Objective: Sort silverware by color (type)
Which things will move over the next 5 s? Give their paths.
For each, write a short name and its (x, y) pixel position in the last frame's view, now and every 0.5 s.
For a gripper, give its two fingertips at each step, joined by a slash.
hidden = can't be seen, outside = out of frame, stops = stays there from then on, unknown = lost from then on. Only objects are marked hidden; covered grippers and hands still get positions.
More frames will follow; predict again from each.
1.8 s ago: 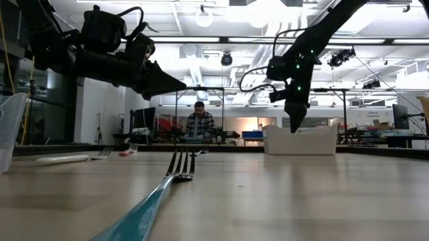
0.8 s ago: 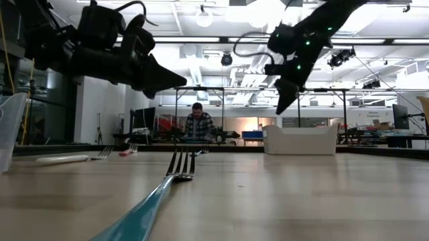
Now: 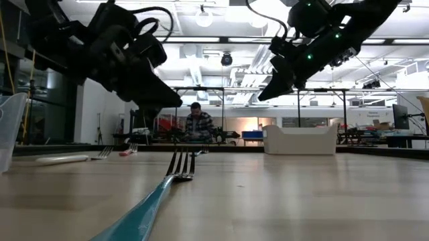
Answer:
teal-handled fork: (149, 204) (149, 204) (124, 141) (115, 206) stops
robot's left gripper: (180, 104)/(178, 101) (181, 143)/(174, 129) (184, 154)/(178, 137) (192, 143)/(185, 124) (199, 146)/(194, 129) (193, 156)/(186, 134) (191, 158)/(183, 136) (192, 158)/(184, 137) (196, 154)/(187, 132) (192, 157)/(186, 142) (194, 154)/(192, 150)

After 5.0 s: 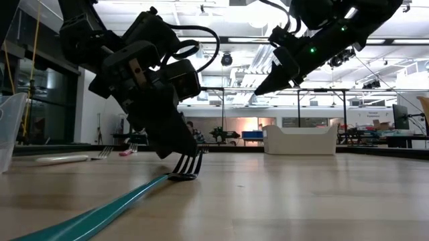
teal-handled fork: (115, 206) (159, 193) (195, 169) (216, 153) (221, 150) (250, 125) (302, 60) (410, 52) (422, 87) hidden hidden
robot's left gripper: (194, 154)/(192, 150) (201, 150)/(201, 150) (210, 117)/(210, 117) (213, 110)/(213, 110) (215, 110)/(215, 110) (218, 99)/(217, 95) (188, 79)/(188, 75) (181, 83)/(182, 80) stops
robot's right gripper: (254, 94)/(255, 94) (254, 93)/(254, 93) (253, 96)/(253, 101) (225, 126)/(233, 142) (201, 137)/(208, 147) (210, 122)/(210, 123) (268, 67)/(268, 68) outside outside outside outside

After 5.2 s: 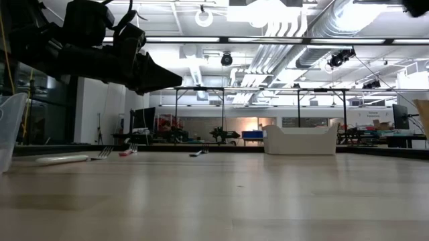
red-handled fork: (129, 151) (129, 151) (129, 151) (129, 151) (129, 151) (124, 146) (116, 139) (97, 122) (45, 74) (23, 64) hidden
robot's left gripper: (181, 82)/(182, 80) (188, 75)/(188, 73) (182, 115)/(183, 114) (135, 136)/(140, 136) (122, 133)/(132, 134) (122, 153)/(132, 153) (125, 151)/(126, 151) (111, 125)/(113, 125) (49, 71)/(51, 70) outside outside
robot's right gripper: outside (296, 91)/(296, 91) (249, 68)/(249, 68) (252, 75)/(252, 75) stops

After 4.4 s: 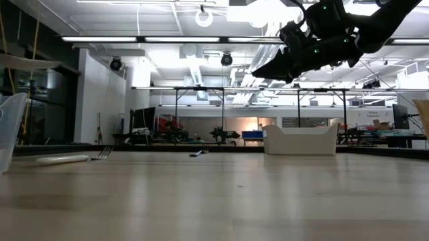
blue-handled fork: (199, 152) (199, 152) (199, 152) (199, 152) (199, 152) (199, 152) (199, 152) (196, 152) (196, 142) (204, 117) (212, 91)
robot's left gripper: outside outside outside (57, 60)/(59, 52) (179, 87)/(180, 86) (193, 127)/(196, 126) (197, 139)/(206, 138) (195, 151)/(202, 151) (193, 152)/(194, 152) (199, 128)/(199, 128) (214, 87)/(214, 87)
robot's right gripper: (252, 75)/(252, 75) (252, 75)/(252, 75) (251, 71)/(251, 71) (248, 68)/(248, 68) (251, 75)/(251, 75) (252, 79)/(252, 79) (252, 80)/(252, 80) (253, 81)/(253, 81) (254, 83)/(254, 83) (254, 83)/(254, 83) (239, 83)/(241, 85)

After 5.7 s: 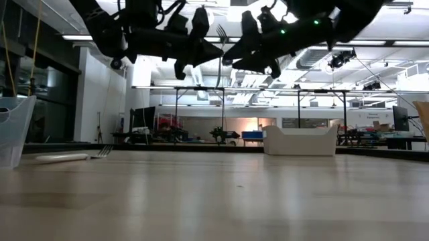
blue-handled fork: (221, 57) (222, 50) (232, 45) (275, 43) (349, 44) hidden (417, 69) hidden (424, 114) stops
robot's left gripper: (221, 53)/(221, 53) (223, 45)/(223, 45) (226, 53)/(227, 51) (223, 66)/(226, 63) (211, 62)/(213, 60) stops
robot's right gripper: (223, 57)/(230, 65) (215, 66)/(220, 70) (220, 68)/(220, 68) (255, 64)/(255, 64) (388, 28)/(388, 29) outside outside outside outside outside outside

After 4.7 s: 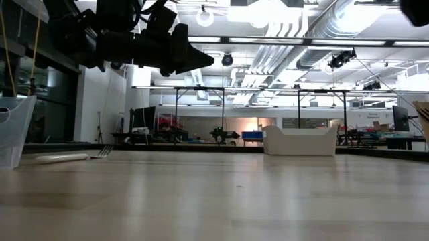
blue-handled fork: (424, 114) (424, 114) (424, 114) hidden hidden hidden hidden hidden (407, 128) stops
tan basket: (424, 117) (424, 117) (424, 117) hidden hidden hidden hidden (420, 128) (412, 140) stops
robot's left gripper: (211, 62)/(213, 61) (211, 63)/(213, 61) (211, 63)/(213, 61) (211, 64)/(213, 62) (211, 64)/(213, 62) (211, 65)/(213, 64) (211, 66)/(213, 65) (211, 66)/(213, 65) (211, 69)/(213, 68) stops
robot's right gripper: outside outside outside outside outside outside outside (428, 118)/(428, 118) (384, 105)/(384, 105) (399, 114)/(399, 114) outside

